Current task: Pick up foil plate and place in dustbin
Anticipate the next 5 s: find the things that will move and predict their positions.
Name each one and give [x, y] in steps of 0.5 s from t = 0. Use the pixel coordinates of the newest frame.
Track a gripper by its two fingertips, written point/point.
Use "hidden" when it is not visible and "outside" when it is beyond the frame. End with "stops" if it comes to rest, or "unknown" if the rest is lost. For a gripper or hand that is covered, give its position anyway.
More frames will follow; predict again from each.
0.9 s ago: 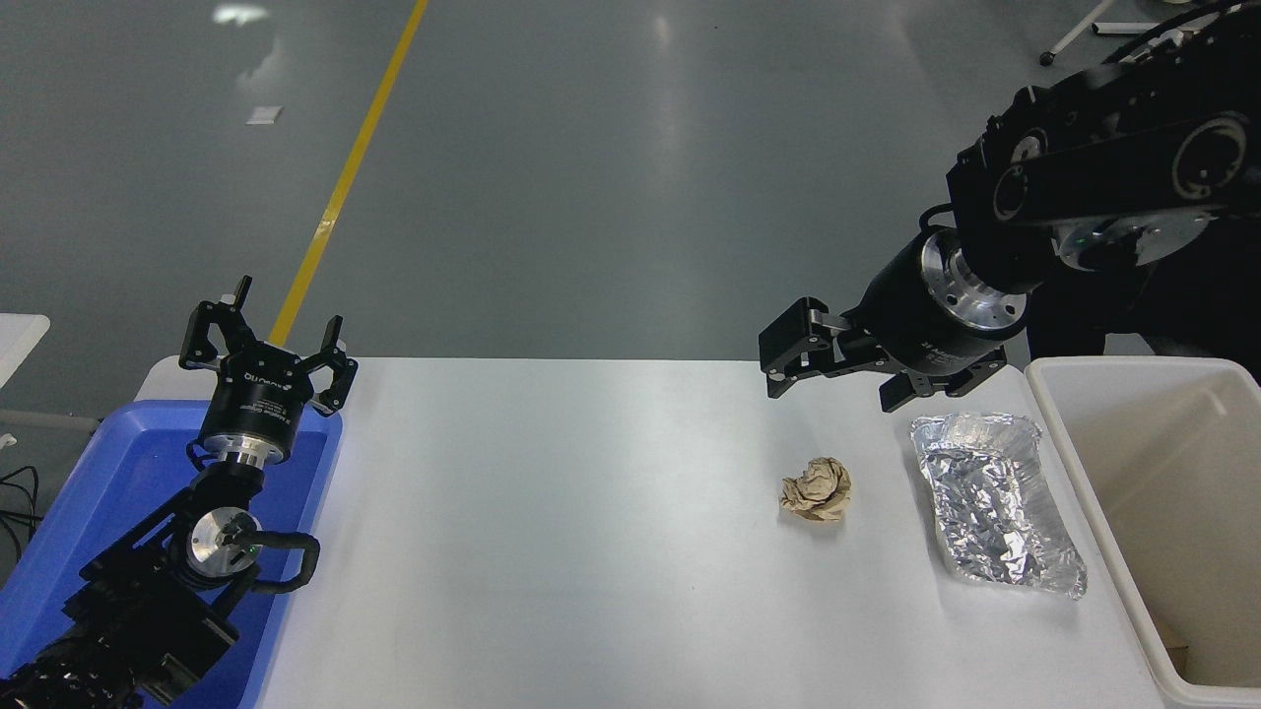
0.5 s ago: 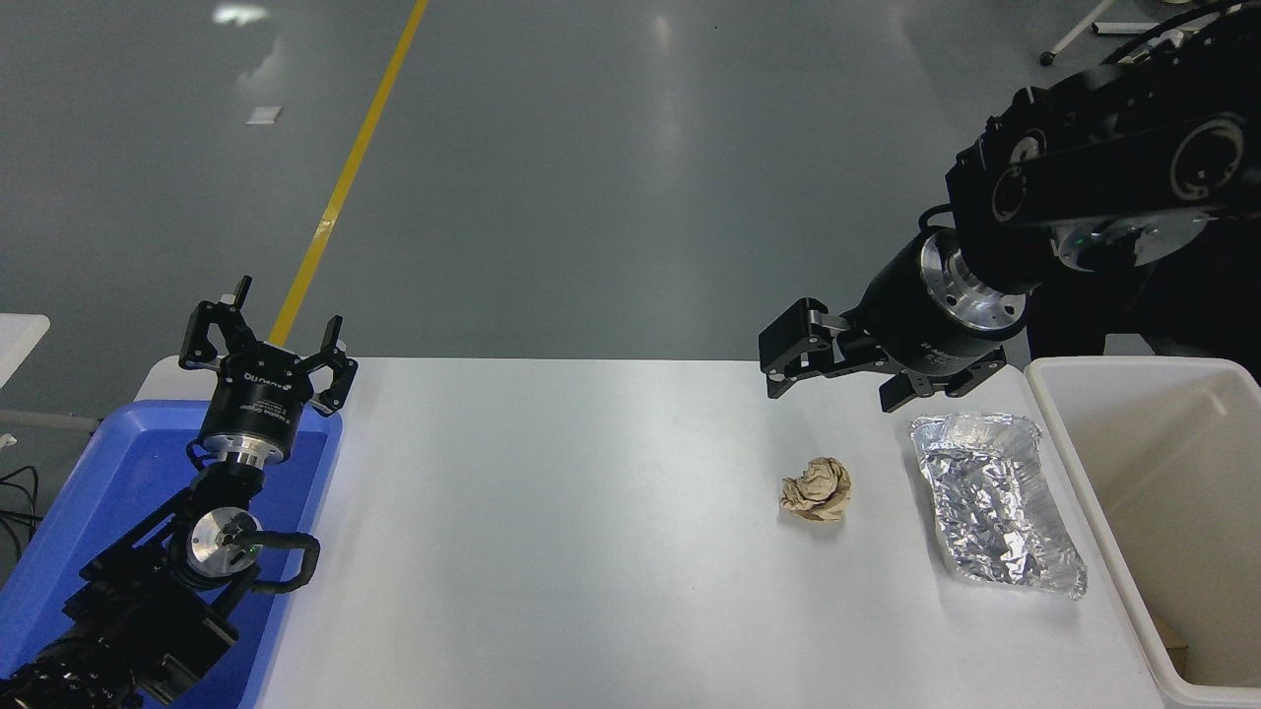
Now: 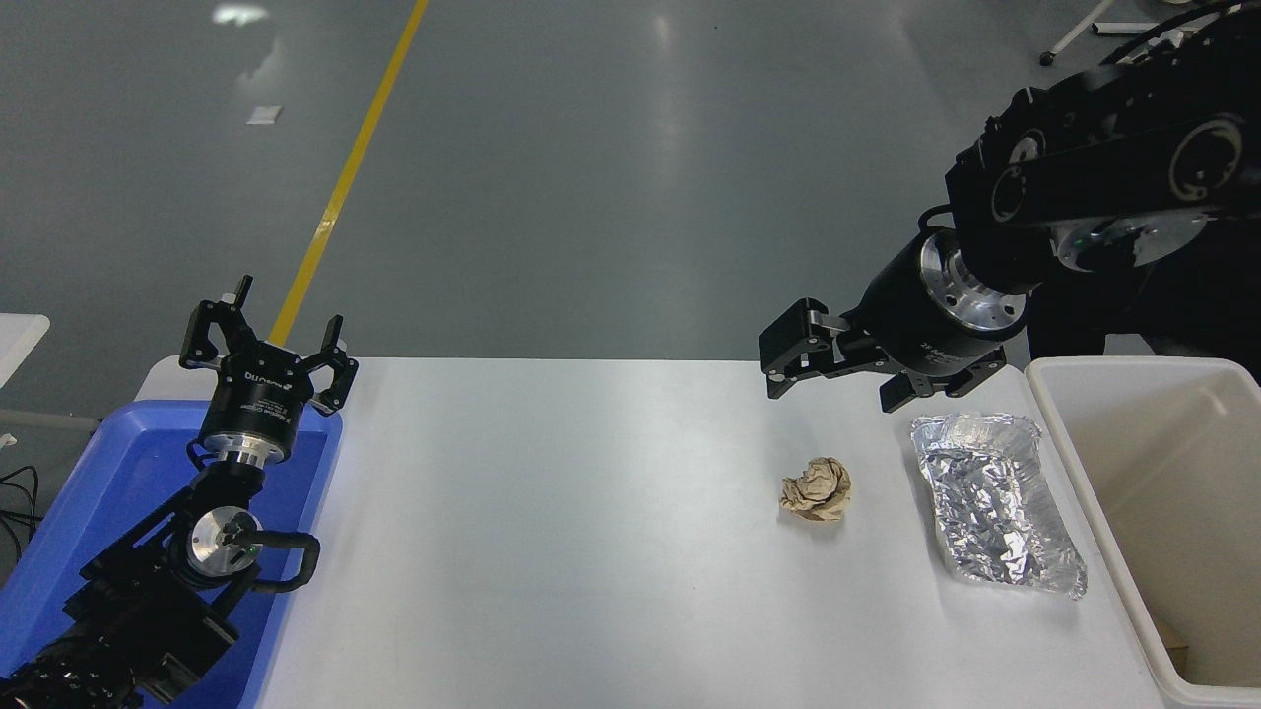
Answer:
silver foil plate: [993, 500] [993, 500] [993, 500] [993, 500] [993, 500] [993, 500] [993, 500] [993, 500] [993, 500] [989, 487] [999, 427]
right gripper: [774, 390]/[887, 404] [778, 394]/[891, 408] [793, 394]/[903, 408] [824, 382]/[933, 404] [893, 378]/[995, 404] [957, 409]/[972, 421] [1002, 478]/[1010, 489] [1003, 512]/[1010, 527] [1013, 524]/[1015, 544] [1007, 532]/[1007, 545] [1028, 462]/[1028, 476]

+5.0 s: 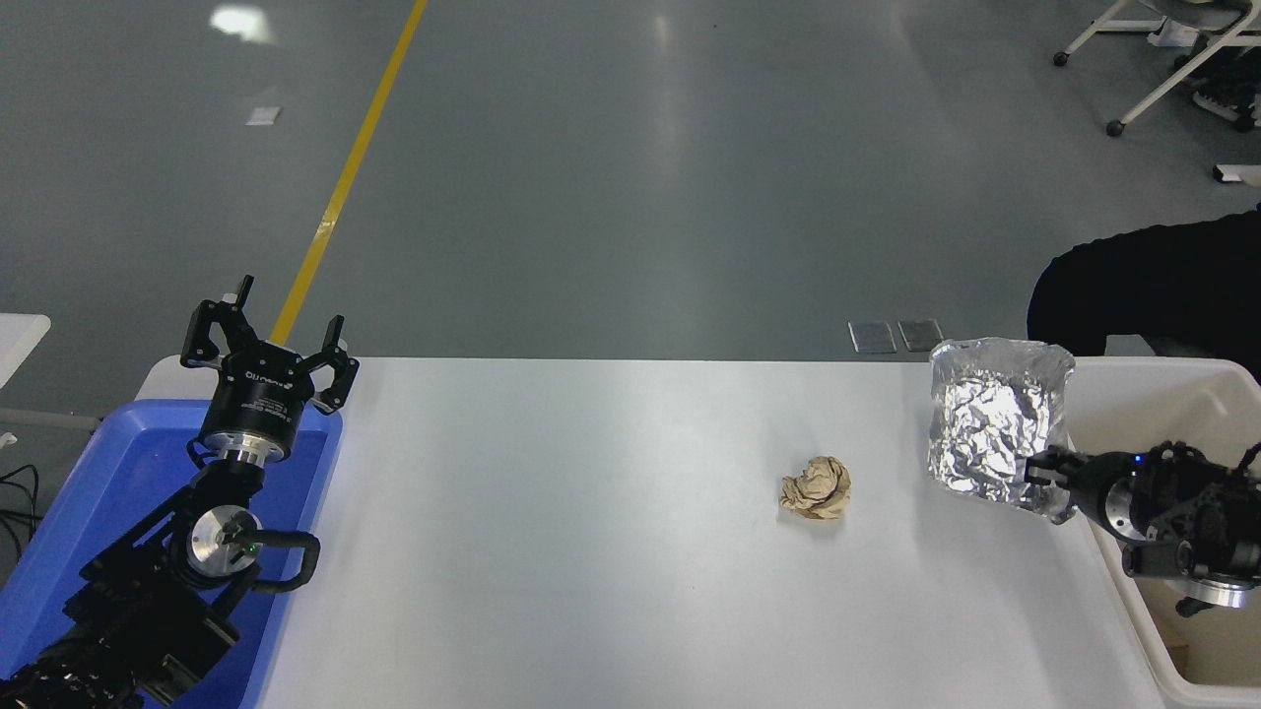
silver foil plate: [999, 425] [1030, 307] [1029, 230] [1079, 229] [1184, 275] [1233, 376] [1245, 465] hidden hidden hidden hidden
right gripper: [1028, 461]/[1028, 475] [1079, 331]/[1077, 350] [1101, 230]/[1092, 261] [1150, 219]/[1142, 259] outside outside outside [1226, 465]/[1253, 492] [1141, 362]/[1170, 390] [979, 268]/[1019, 285] [837, 284]/[907, 301]

